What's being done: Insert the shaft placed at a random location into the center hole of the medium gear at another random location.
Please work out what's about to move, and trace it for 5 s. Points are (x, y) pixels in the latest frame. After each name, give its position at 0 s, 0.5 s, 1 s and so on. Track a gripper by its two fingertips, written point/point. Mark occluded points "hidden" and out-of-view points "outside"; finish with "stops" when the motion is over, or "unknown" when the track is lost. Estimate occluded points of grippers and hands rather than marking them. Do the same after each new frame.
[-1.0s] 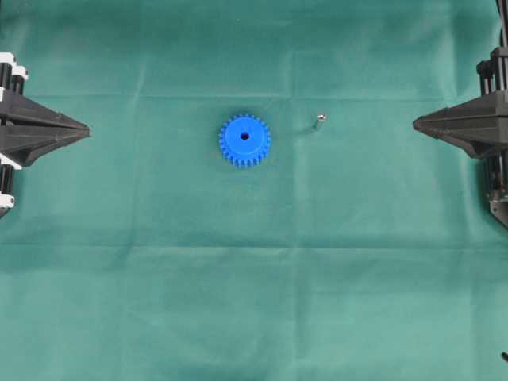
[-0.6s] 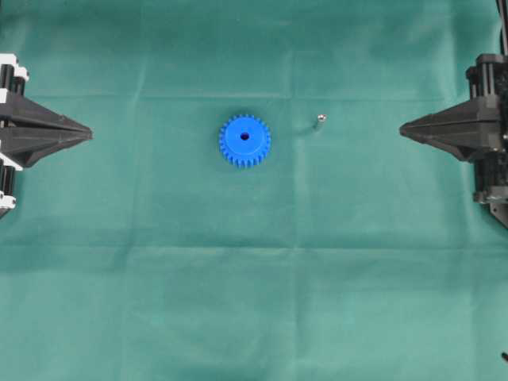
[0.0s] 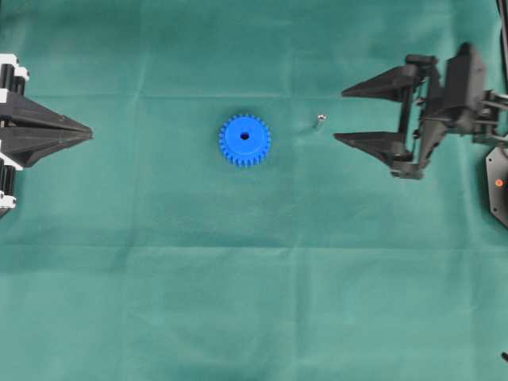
small metal shaft: (320, 121) (320, 121) (320, 121) (320, 121) (322, 118) (324, 113) (320, 110) (286, 116) (247, 128) (246, 130) (245, 132)
robot's right gripper: (332, 136)/(339, 90) (318, 139)/(327, 98) (311, 138)/(321, 100) (312, 121)/(314, 115) (313, 120)/(315, 114) (319, 107)/(321, 101) (317, 106)/(319, 99) (275, 117)/(276, 110) (236, 128)/(237, 120) (234, 129)/(235, 122) (234, 132)/(235, 125)

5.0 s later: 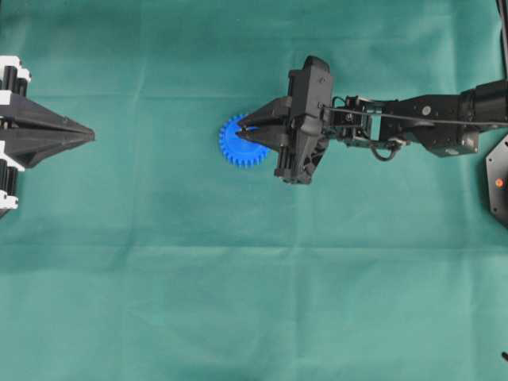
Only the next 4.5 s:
robot's right gripper: (234, 132)/(235, 125) (232, 123)/(233, 116) (234, 123)/(235, 116) (234, 130)/(236, 123) (237, 135)/(238, 129) (237, 136)/(238, 129) (233, 146)/(241, 104) (237, 138)/(245, 92) (280, 139)/(288, 92) (318, 141)/(325, 93)

